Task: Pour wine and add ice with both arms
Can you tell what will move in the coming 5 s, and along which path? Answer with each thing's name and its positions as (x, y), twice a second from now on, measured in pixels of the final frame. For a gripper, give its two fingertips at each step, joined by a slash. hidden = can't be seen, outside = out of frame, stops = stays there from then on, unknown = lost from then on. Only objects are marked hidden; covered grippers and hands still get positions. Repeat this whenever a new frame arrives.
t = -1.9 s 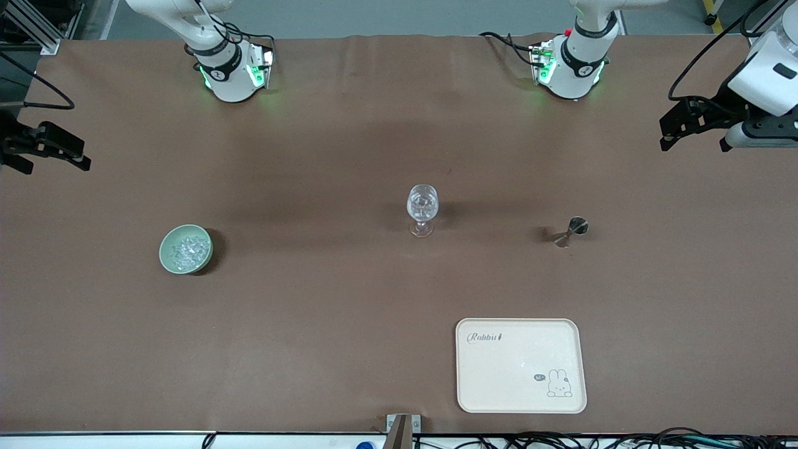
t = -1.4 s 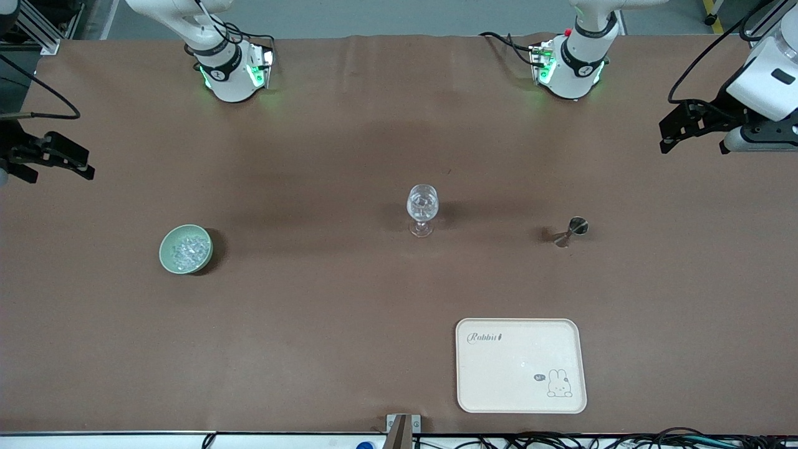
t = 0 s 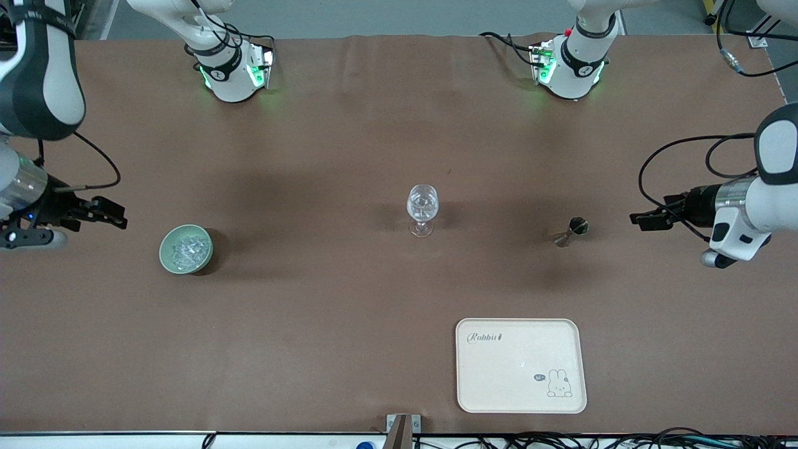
steel jigger: (572, 232) (572, 232) (572, 232) (572, 232) (572, 232) (572, 232) (572, 232) (572, 232) (571, 232) (563, 232) (543, 230)
clear ice cube: (194, 248) (194, 248) (194, 248) (194, 248) (194, 248) (194, 248) (194, 248) (185, 250) (143, 239) (97, 213) (83, 179)
robot's left gripper: (633, 218)/(664, 202) (618, 234)/(636, 211) (598, 243)/(610, 217) (585, 249)/(593, 223) (573, 254)/(579, 229) (569, 249)/(575, 227) (567, 244)/(572, 224) (562, 242)/(567, 225) (562, 238)/(564, 230) (557, 237)/(559, 230) (536, 236)/(538, 229)
robot's right gripper: (78, 224)/(121, 222) (113, 239)/(151, 238) (139, 252)/(175, 249) (157, 255)/(189, 253) (167, 249)/(192, 247) (174, 248)/(196, 246) (178, 250)/(192, 249) (178, 251)/(187, 250) (133, 239)/(143, 238) (89, 207)/(101, 206) (76, 172)/(89, 171)

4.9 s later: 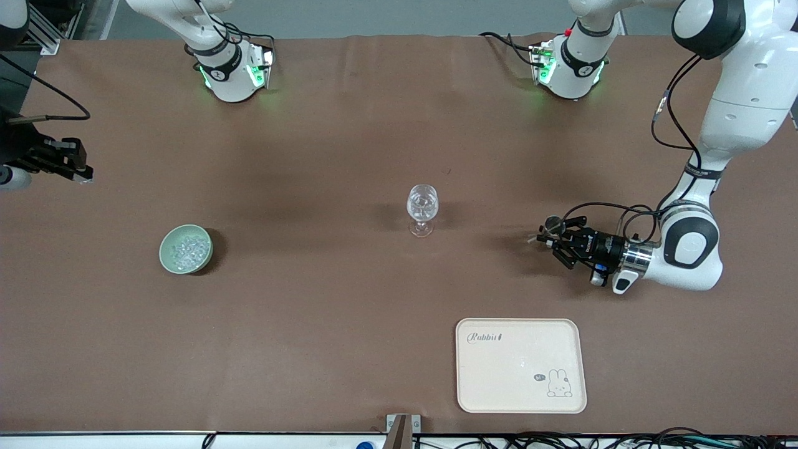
steel jigger: (546, 231) (522, 228) (494, 216) (465, 204) (446, 196) (438, 194) (436, 193) (435, 193) (435, 193) (434, 192) (438, 199)
robot's left gripper: (538, 236)/(540, 229) (514, 234)/(516, 226) (469, 222)/(472, 213) (448, 211)/(451, 203) (451, 205)/(453, 197) stops

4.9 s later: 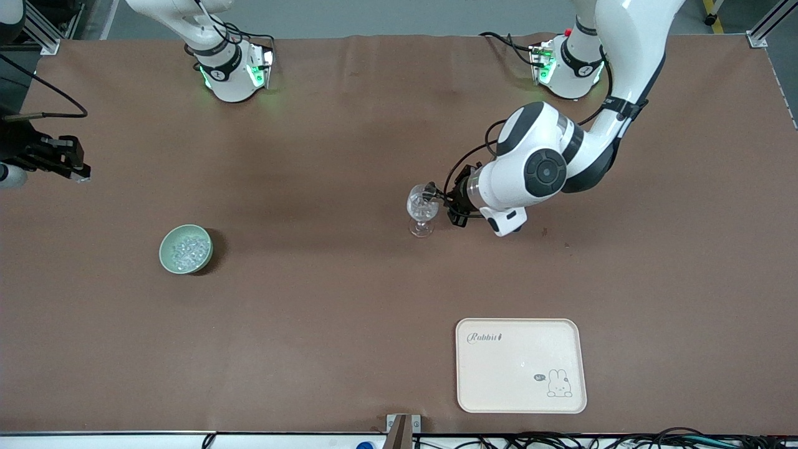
steel jigger: (435, 195) (462, 228) (490, 261) (519, 295) (549, 328) (553, 340) stops
clear ice cube: (81, 178) (82, 179) (83, 179) (103, 182) (167, 190) hidden hidden hidden hidden hidden hidden
robot's left gripper: (447, 204)/(449, 196) (442, 208)/(444, 200) (477, 251)/(477, 241) (513, 304)/(512, 294) (545, 337)/(542, 328) (551, 351)/(547, 343) (550, 355)/(546, 347) (548, 353)/(544, 345) (547, 354)/(541, 341) (561, 363)/(544, 328) (583, 343)/(573, 307)
robot's right gripper: (74, 171)/(87, 170) (74, 171)/(87, 170) (74, 172)/(87, 171) (81, 173)/(94, 172) (185, 186)/(197, 187) (311, 193)/(323, 195) (396, 205)/(406, 206) (410, 194)/(420, 194) (413, 192)/(423, 192) (415, 198)/(426, 198) (402, 199)/(436, 199)

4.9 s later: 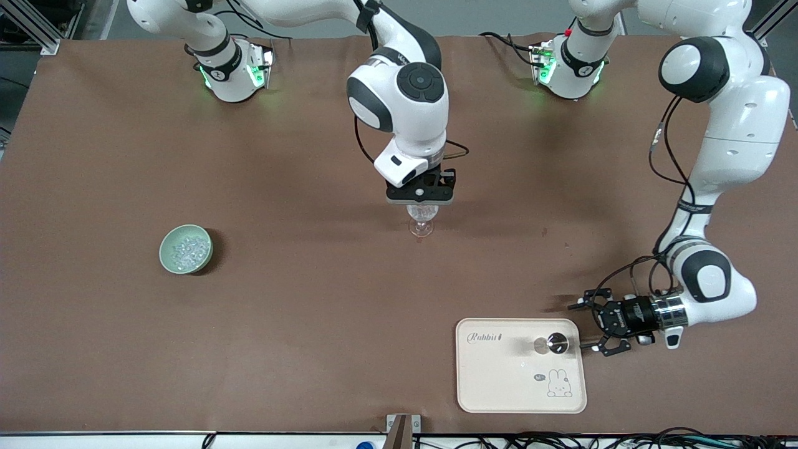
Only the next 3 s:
robot's left gripper: (580, 346)/(569, 310) (600, 325)/(599, 288) (627, 298)/(635, 263) (638, 269)/(657, 237) (632, 240)/(667, 217) (661, 182)/(713, 176) (667, 150)/(722, 151)
robot's right gripper: (405, 198)/(435, 199) (341, 202)/(384, 204) (151, 209)/(206, 211) (51, 188)/(104, 192) (42, 162)/(94, 166) (7, 159)/(62, 163) (1, 144)/(59, 146)

